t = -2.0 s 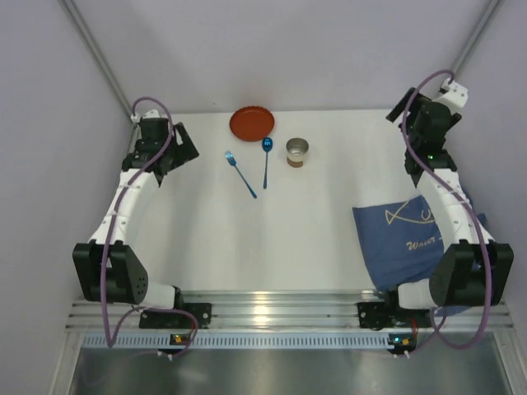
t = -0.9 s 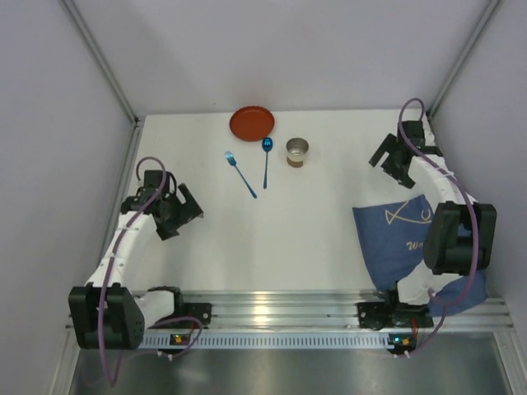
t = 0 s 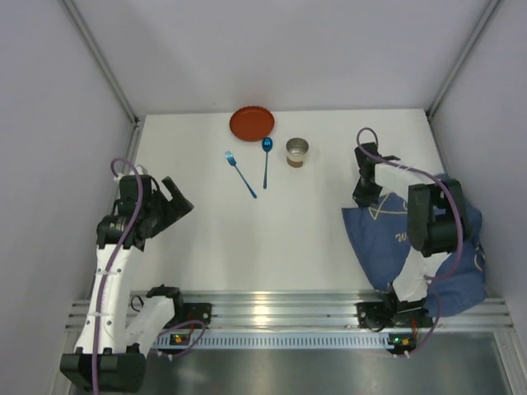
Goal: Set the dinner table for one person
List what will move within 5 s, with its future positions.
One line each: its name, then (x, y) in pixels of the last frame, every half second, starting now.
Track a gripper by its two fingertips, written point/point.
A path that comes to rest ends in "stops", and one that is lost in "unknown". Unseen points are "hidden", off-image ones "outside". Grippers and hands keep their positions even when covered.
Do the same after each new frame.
blue cloth placemat: (417, 247) (373, 236) (349, 248) (343, 249) (343, 249) (343, 246) (329, 234) stops
robot's left gripper: (169, 222)/(192, 205) (165, 214)/(189, 199) (165, 214)/(189, 199) (187, 208)/(212, 197) (255, 218)/(280, 219) (248, 212)/(272, 214) (226, 201)/(249, 199) (219, 179)/(243, 176) (222, 173)/(239, 169) (232, 171)/(232, 171) (222, 170)/(222, 170)
robot's right gripper: (360, 207)/(360, 207) (285, 236)/(285, 236) (265, 271)/(265, 271) (279, 243)/(305, 227) (364, 223)/(364, 223) (354, 218)/(354, 218) (343, 206)/(343, 206) (333, 197)/(346, 198) (336, 205)/(348, 205) (347, 220)/(357, 220) (306, 207)/(330, 210)

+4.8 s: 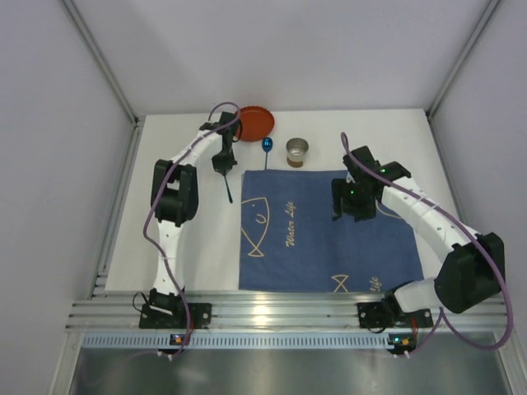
blue fork: (226, 178) (251, 187) (264, 207) (267, 230) stops
blue spoon: (267, 161) (267, 161) (267, 161) (267, 161) (267, 161) (267, 161) (267, 161) (268, 161) (264, 146) (263, 131) (284, 142)
robot's left gripper: (224, 173)/(224, 173) (249, 163)/(249, 163) (263, 222)/(263, 222) (268, 225)/(269, 225) (267, 195)/(275, 195) (249, 155)/(256, 154) (264, 157)/(273, 156) (268, 159)/(273, 159) (267, 156)/(267, 156) (257, 108)/(257, 108) (287, 139)/(287, 139)
robot's right gripper: (333, 218)/(352, 219) (275, 198)/(296, 201) (311, 198)/(333, 205) (328, 216)/(352, 223) (331, 218)/(355, 224) (329, 215)/(354, 221) (324, 206)/(349, 210) (322, 204)/(347, 207) (323, 204)/(347, 207) (309, 173)/(333, 174) (292, 169)/(314, 169)

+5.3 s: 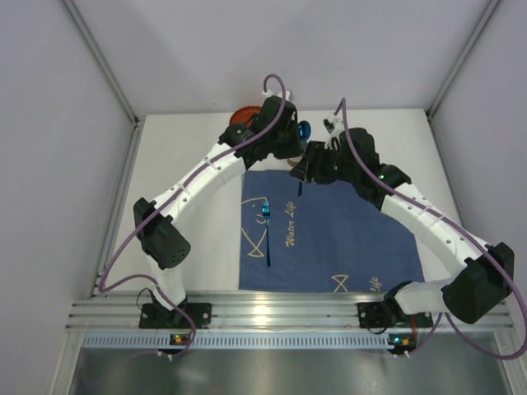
blue cloth placemat: (328, 231) (328, 231) (328, 231) (328, 231) (328, 231) (328, 231) (321, 230) (312, 229) stops
blue fork: (267, 233) (267, 233) (267, 233) (267, 233) (267, 233) (267, 233) (261, 232) (252, 230) stops
blue spoon: (302, 156) (311, 172) (351, 202) (358, 223) (361, 231) (361, 231) (355, 230) (346, 229) stops
metal cup: (297, 152) (297, 152) (297, 152) (297, 152) (297, 152) (297, 152) (297, 152) (297, 152) (298, 152) (322, 149) (369, 150)
robot's left gripper: (303, 150)/(303, 150) (299, 163)/(304, 162) (262, 193)/(283, 189) (240, 210)/(259, 205) (235, 214)/(253, 209) (244, 220)/(254, 218) (246, 218)/(246, 218) (217, 220)/(238, 217) (211, 209)/(232, 206) (211, 206)/(232, 202) (218, 196)/(238, 192)
robot's right gripper: (291, 173)/(302, 173) (310, 186)/(310, 186) (350, 220)/(350, 220) (357, 238)/(358, 238) (357, 236)/(381, 240) (357, 233)/(382, 237) (335, 192)/(356, 197) (297, 150)/(316, 154) (303, 142)/(318, 145) (315, 147)/(315, 147) (377, 160)/(377, 160)

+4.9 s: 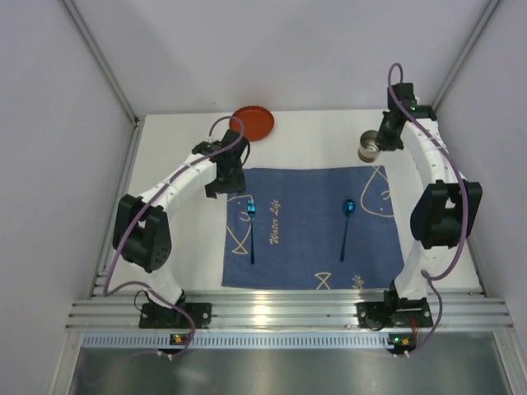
metal cup: (370, 146) (365, 166) (360, 186) stops
red plate: (252, 123) (252, 123) (252, 123) (252, 123) (257, 123) (261, 122) (279, 169) (299, 222) (301, 228) stops
robot's left gripper: (217, 197)/(237, 194) (225, 184)/(245, 180) (226, 163)/(246, 158) (231, 144)/(245, 134) (241, 137)/(247, 130) (245, 134)/(245, 134) (254, 142)/(254, 142) (275, 224)/(275, 224) (250, 215)/(275, 215) (177, 211)/(200, 207) (174, 213)/(197, 210)
robot's right gripper: (380, 149)/(380, 149) (368, 187)/(370, 187) (367, 168)/(392, 176) (372, 173)/(398, 182) (369, 184)/(394, 193) (380, 184)/(404, 195) (390, 173)/(416, 187) (386, 199)/(412, 214) (380, 204)/(408, 218) (368, 191)/(393, 203) (351, 184)/(372, 191)

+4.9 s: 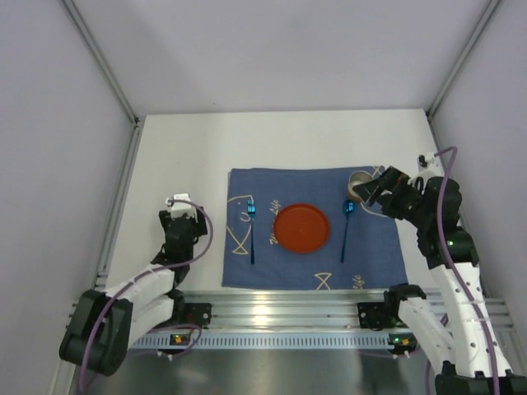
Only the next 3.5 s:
robot's left gripper: (176, 218)/(199, 216) (174, 194)/(195, 192) (175, 193)/(200, 192) stops
robot's right gripper: (355, 187)/(375, 196) (346, 178)/(367, 183) (352, 182)/(377, 188) (363, 217)/(391, 216) (363, 192)/(391, 190) (362, 190)/(390, 187) (363, 188)/(391, 186) (366, 184)/(394, 184)

